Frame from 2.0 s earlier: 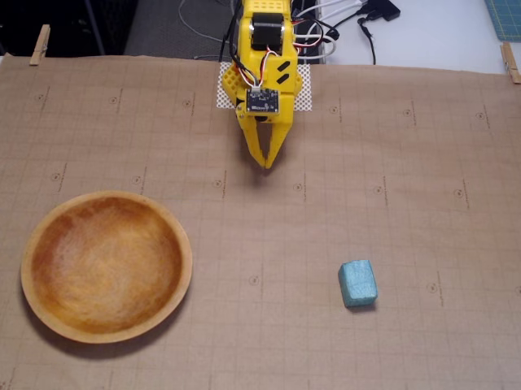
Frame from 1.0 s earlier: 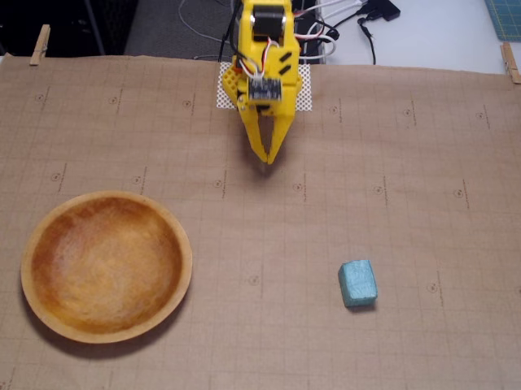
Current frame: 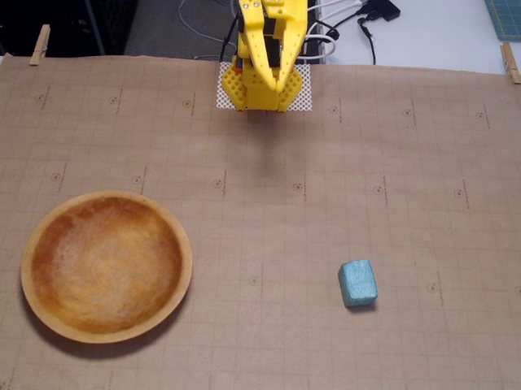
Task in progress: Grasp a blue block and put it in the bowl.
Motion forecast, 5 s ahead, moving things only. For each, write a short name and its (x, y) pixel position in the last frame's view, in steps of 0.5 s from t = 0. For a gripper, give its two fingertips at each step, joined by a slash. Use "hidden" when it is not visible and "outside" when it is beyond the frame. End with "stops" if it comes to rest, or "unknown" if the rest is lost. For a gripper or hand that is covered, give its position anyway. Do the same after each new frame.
gripper: (276, 93)/(276, 93) (309, 127)/(309, 127) (317, 169)/(267, 178) (354, 167)/(271, 194) (369, 194)/(289, 223) (373, 219)/(294, 248) (377, 242)/(299, 270) (379, 260)/(302, 286) (376, 266)/(301, 291) (375, 274)/(301, 299) (378, 276)/(303, 301)

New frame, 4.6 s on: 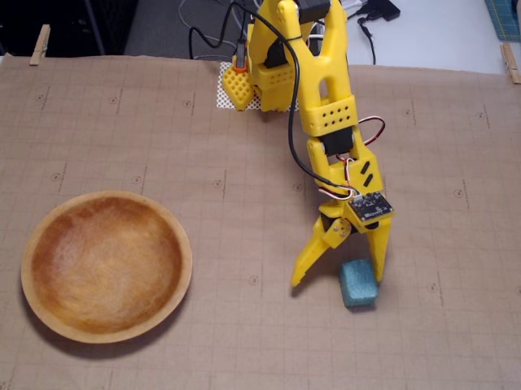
blue block: (358, 284) (358, 284) (360, 283) (366, 281) (368, 281) (370, 279) (376, 255) (345, 218) (269, 203) (209, 203) (167, 203)
gripper: (376, 274)/(301, 299) (378, 277)/(305, 301) (380, 285)/(339, 299) (381, 286)/(356, 294) (381, 286)/(362, 292) (381, 286)/(363, 292) (392, 263)/(373, 270) (370, 220)/(348, 226) (290, 212)/(266, 212) (188, 201)/(166, 194) (149, 208)/(131, 199)

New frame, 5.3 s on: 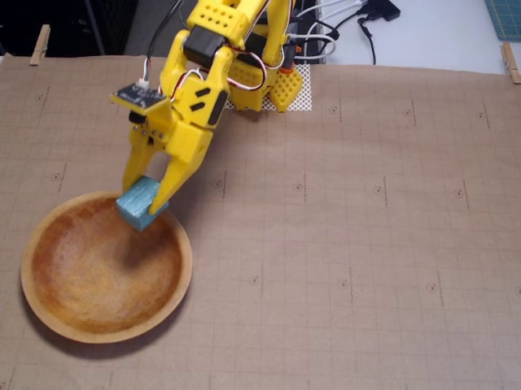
blue block: (142, 203) (130, 227) (118, 251) (100, 254) (92, 257) (101, 262) stops
gripper: (147, 215)/(131, 206) (131, 236)/(113, 226) (123, 264)/(107, 254) (99, 268)/(85, 257) (91, 268)/(77, 257) (106, 276)/(92, 265) (108, 277)/(88, 262) (110, 273)/(64, 238) (126, 282)/(74, 250) (120, 252)/(62, 218) (153, 205)/(101, 180)

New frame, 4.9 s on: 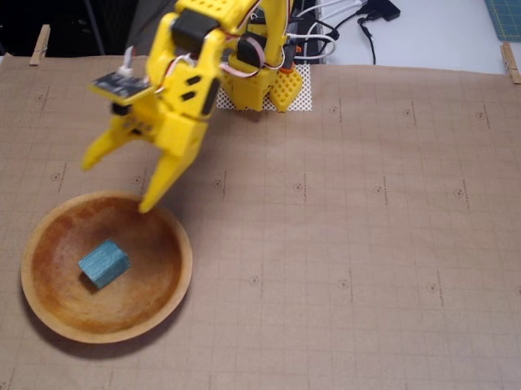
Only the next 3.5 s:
gripper: (138, 210)/(81, 180) (195, 159)/(160, 148) (263, 124)/(242, 122) (267, 124)/(261, 123) (266, 129)/(264, 129) (264, 146)/(263, 145) (263, 163)/(261, 163) (262, 171)/(261, 171)

